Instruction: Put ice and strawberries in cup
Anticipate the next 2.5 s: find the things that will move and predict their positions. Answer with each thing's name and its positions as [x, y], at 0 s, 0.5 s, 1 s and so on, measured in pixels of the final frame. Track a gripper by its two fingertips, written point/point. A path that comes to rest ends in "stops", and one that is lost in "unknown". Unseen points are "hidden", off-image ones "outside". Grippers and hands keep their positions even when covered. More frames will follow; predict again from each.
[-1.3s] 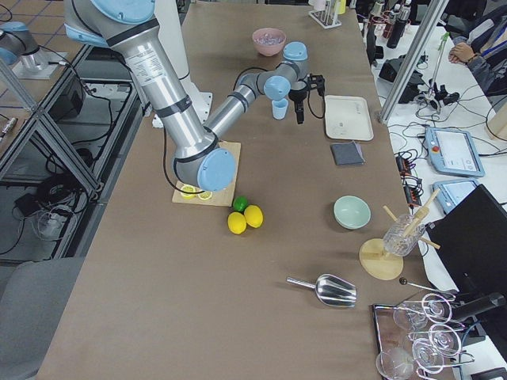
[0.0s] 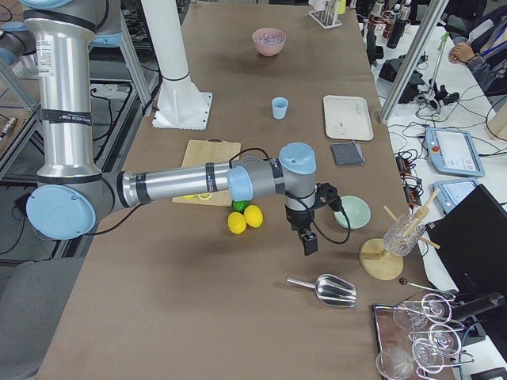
robot's right gripper: [296, 232]/[308, 254] [298, 230]/[298, 257] [286, 231]/[282, 258] [280, 232]/[276, 260] [280, 228]/[277, 256] [280, 232]/[276, 261]

